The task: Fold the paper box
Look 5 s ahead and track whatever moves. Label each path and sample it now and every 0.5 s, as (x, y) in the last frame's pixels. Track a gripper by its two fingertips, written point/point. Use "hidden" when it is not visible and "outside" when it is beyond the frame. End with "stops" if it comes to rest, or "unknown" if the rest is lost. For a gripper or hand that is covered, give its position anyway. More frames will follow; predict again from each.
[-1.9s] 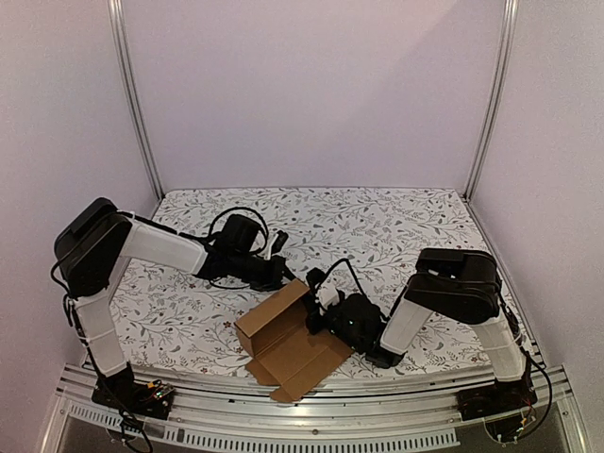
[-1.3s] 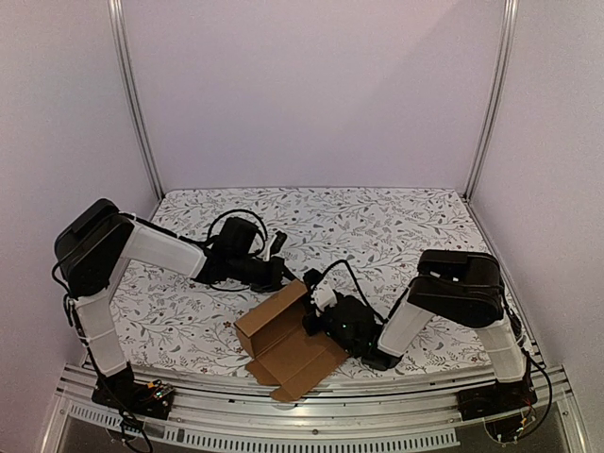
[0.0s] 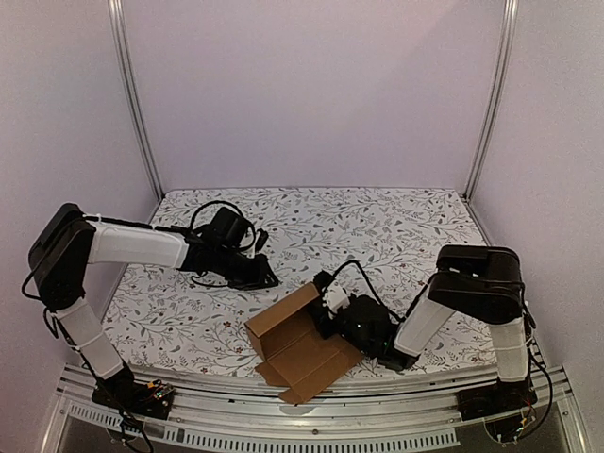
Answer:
brown cardboard box: (298, 341) (306, 338) (313, 335) (315, 331) (316, 320) (317, 301) (326, 272) (346, 248) (364, 254) (364, 294) (369, 298)
robot's left gripper: (272, 283)/(277, 283) (264, 267)/(271, 266) (262, 267)/(269, 267) (262, 266)/(269, 265) (262, 265)/(268, 265) (259, 262)/(266, 262) (254, 261)/(261, 261) (251, 259)/(260, 259) (244, 247)/(255, 247) (242, 242)/(253, 242) (245, 246)/(257, 247)
robot's right gripper: (305, 300)/(320, 289) (306, 301)/(324, 286) (311, 305)/(332, 284) (317, 301)/(345, 271) (329, 280)/(352, 246) (331, 256)/(342, 220) (327, 225)/(324, 192) (329, 193)/(331, 153) (349, 155)/(365, 102) (346, 232)/(354, 180) (362, 251)/(384, 211)

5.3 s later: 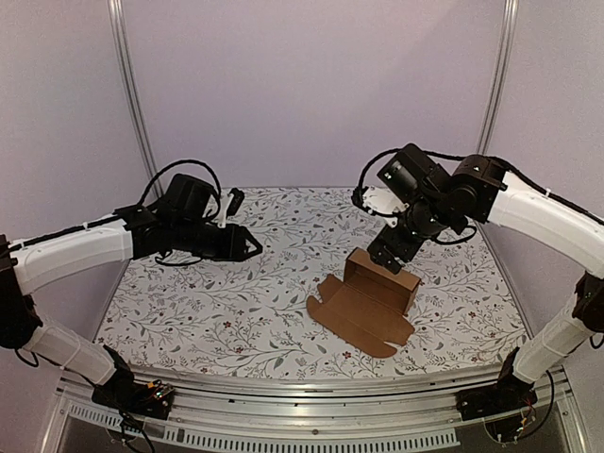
brown cardboard box: (369, 298) (369, 298) (369, 298) (369, 298) (366, 299) (359, 282) (340, 267) (333, 248) (333, 254) stops
robot's left gripper: (248, 250)/(261, 250) (255, 275)/(269, 271) (264, 287)/(278, 283) (265, 288)/(279, 284) (265, 288)/(279, 284) (262, 275)/(277, 270) (263, 270)/(278, 263) (260, 265)/(276, 262) (285, 260)/(305, 262) (287, 265)/(307, 271) (296, 272)/(302, 274)
robot's right gripper: (374, 259)/(400, 225) (374, 275)/(399, 248) (377, 280)/(395, 256) (379, 283)/(389, 266) (385, 271)/(388, 266) (384, 256)/(384, 256) (367, 256)/(367, 256) (365, 260)/(365, 260) (361, 266)/(361, 266) (358, 273)/(358, 273) (357, 274)/(357, 274)

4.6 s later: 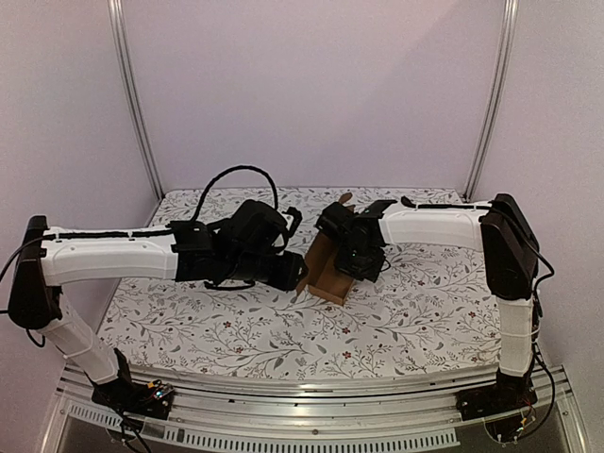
brown cardboard box: (333, 257) (334, 258) (333, 258) (334, 258) (336, 264) (334, 268) (329, 277) (325, 286) (324, 291) stops
robot's left gripper: (290, 267)/(306, 272) (296, 272)/(301, 274) (295, 262)/(304, 265) (302, 261)/(303, 261) (298, 260)/(298, 260) (290, 255)/(291, 255) (283, 258)/(283, 259) (274, 264)/(274, 264) stops
robot's right gripper: (358, 273)/(358, 273) (357, 275)/(357, 275) (355, 275)/(355, 275) (355, 276)/(355, 276) (352, 284)/(364, 290) (353, 276)/(381, 282) (362, 263)/(392, 253) (369, 255)/(390, 242) (364, 276)/(380, 264) (363, 274)/(374, 266) (366, 276)/(370, 273)

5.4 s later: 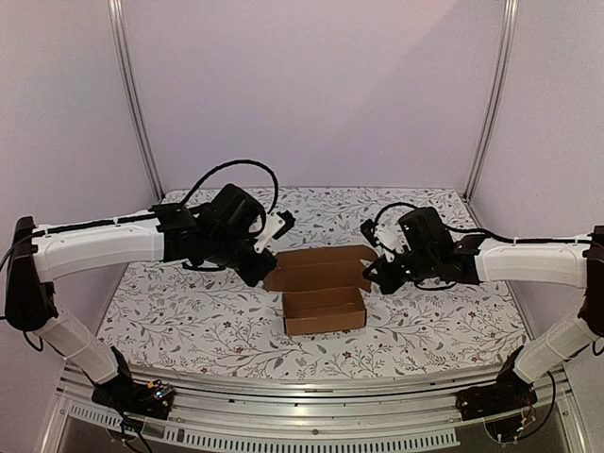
brown cardboard box: (322, 292) (323, 288) (323, 287) (319, 291) (317, 294) (314, 297) (309, 290) (312, 290) (316, 292) (316, 295) (318, 298)
robot's left gripper: (272, 267)/(272, 267) (263, 262)/(274, 271) (250, 277)/(264, 289) (253, 277)/(267, 288) (262, 275)/(269, 280) (264, 280)/(264, 281) (260, 272)/(260, 272) (268, 274)/(268, 274) (271, 277)/(272, 277) (275, 281)/(276, 281) (281, 285)/(281, 285)
robot's right gripper: (364, 275)/(364, 275) (367, 274)/(367, 274) (368, 273)/(368, 273) (364, 278)/(364, 278) (362, 281)/(362, 281) (361, 282)/(361, 282) (353, 280)/(353, 280) (355, 273)/(355, 273) (352, 278)/(352, 278) (354, 282)/(354, 282) (354, 289)/(354, 289)

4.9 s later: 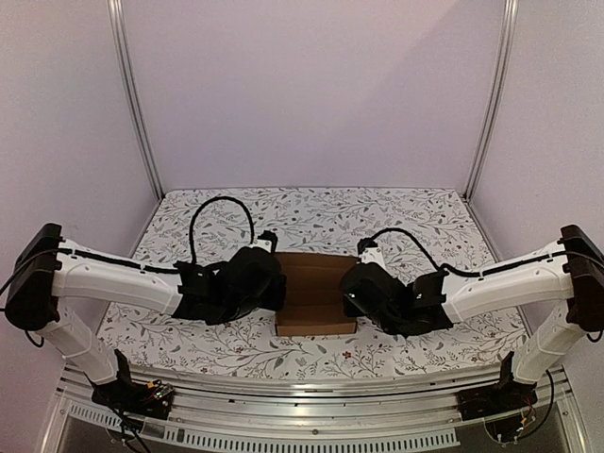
brown cardboard box: (316, 296) (324, 305) (326, 312) (329, 319) (329, 321) (331, 323) (333, 325) (335, 327) (333, 327) (331, 327) (319, 325)
robot's left gripper: (279, 283)/(280, 283) (286, 299)/(286, 300) (286, 316)/(286, 316) (286, 326)/(287, 326) (287, 326)/(287, 327) (290, 327)/(290, 327) (293, 329)/(293, 329) (290, 332)/(297, 334) (283, 336)/(304, 344) (257, 337)/(281, 347) (243, 311)/(269, 316)
robot's right gripper: (353, 288)/(353, 288) (358, 294)/(358, 294) (362, 310)/(362, 310) (355, 326)/(365, 325) (371, 324)/(391, 322) (379, 283)/(397, 278) (339, 289)/(340, 288) (328, 312)/(328, 312) (332, 317)/(332, 317) (332, 318)/(332, 318) (319, 318)/(319, 318)

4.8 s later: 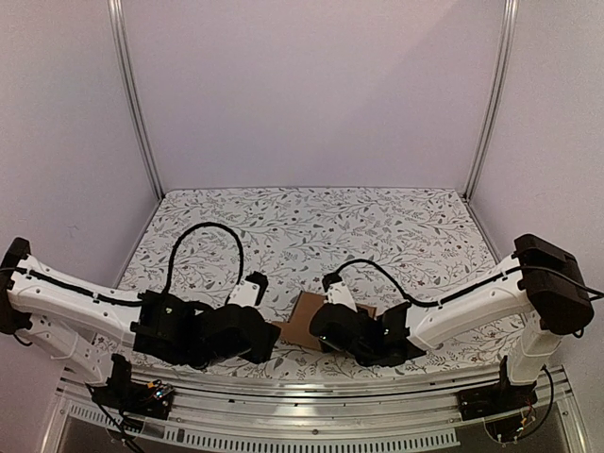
brown cardboard box: (329, 327) (307, 323) (305, 320) (308, 318) (311, 317) (313, 317) (313, 318) (313, 318) (315, 316) (318, 312) (318, 310)
robot's left gripper: (252, 321)/(279, 331) (241, 304)/(266, 307) (236, 311)/(260, 311) (252, 301)/(275, 304) (266, 306)/(286, 309) (271, 313)/(288, 314) (271, 315)/(288, 315) (267, 312)/(286, 311) (264, 319)/(288, 315) (272, 312)/(290, 301) (278, 303)/(292, 291)
robot's right gripper: (328, 319)/(328, 319) (304, 314)/(304, 314) (306, 307)/(307, 306) (331, 290)/(349, 279) (348, 303)/(377, 297) (347, 305)/(363, 307) (344, 304)/(354, 305) (350, 304)/(353, 305) (356, 304)/(356, 304) stops

